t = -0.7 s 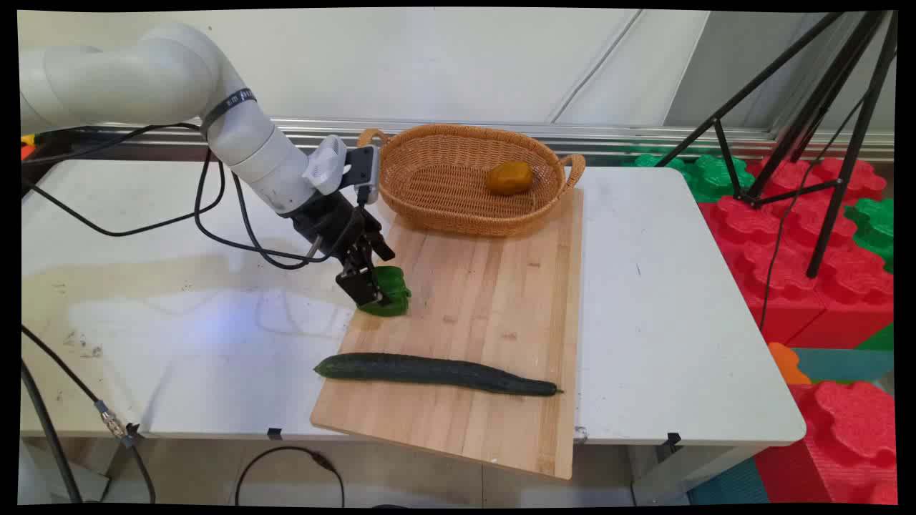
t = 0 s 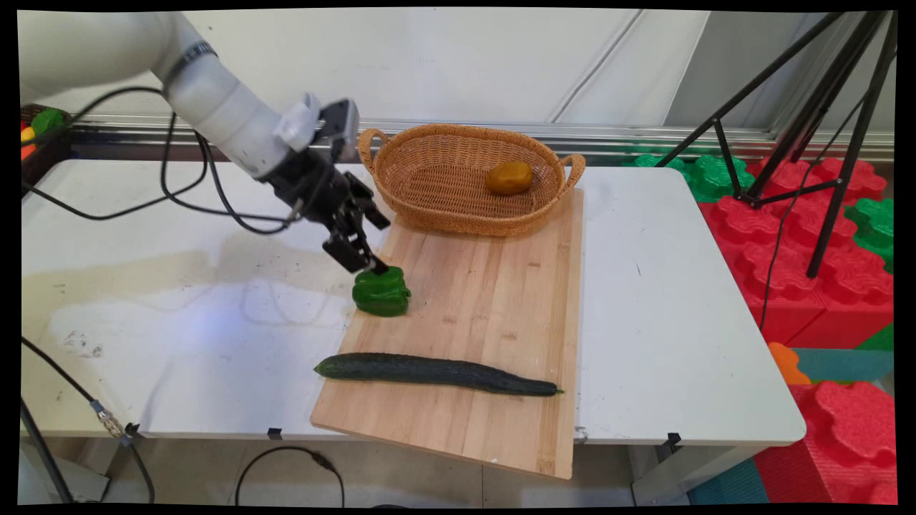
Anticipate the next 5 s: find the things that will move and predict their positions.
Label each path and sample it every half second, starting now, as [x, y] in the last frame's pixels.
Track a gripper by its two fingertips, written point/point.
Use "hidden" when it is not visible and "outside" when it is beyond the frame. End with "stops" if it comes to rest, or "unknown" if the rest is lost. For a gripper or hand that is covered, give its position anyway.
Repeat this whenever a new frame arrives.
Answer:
black robot gripper: [382, 270]/[385, 225] [401, 234]/[399, 190] [420, 197]/[413, 156] [440, 163]/[428, 125] [471, 164]/[458, 129] [491, 169]/[478, 135] [502, 180]/[491, 147] [506, 189]/[496, 155] [508, 191]/[500, 160] [508, 188]/[501, 163] [501, 181]/[493, 156]

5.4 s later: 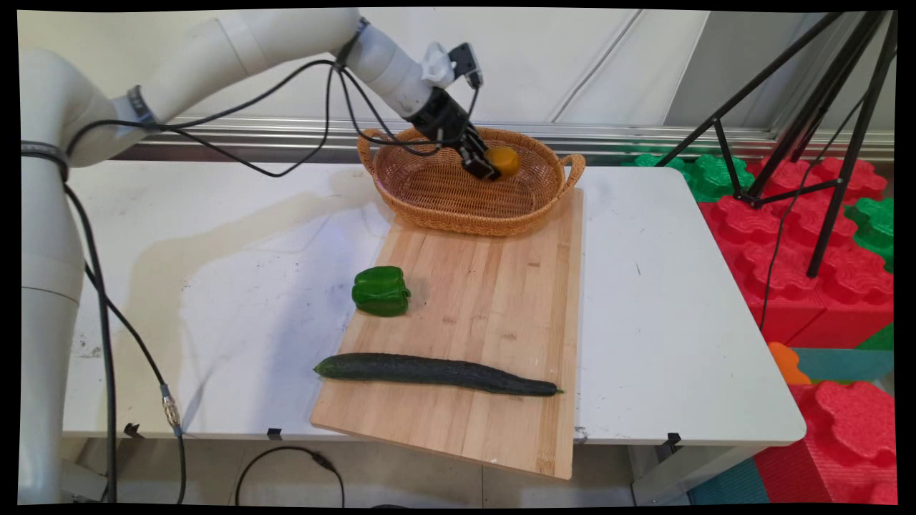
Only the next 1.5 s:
orange-yellow oval fruit: [495, 162] [472, 156] [451, 162] [440, 211]
black robot gripper: [495, 176]/[487, 150] [470, 171]/[463, 143] [447, 175]/[437, 145] [433, 224]/[427, 191]

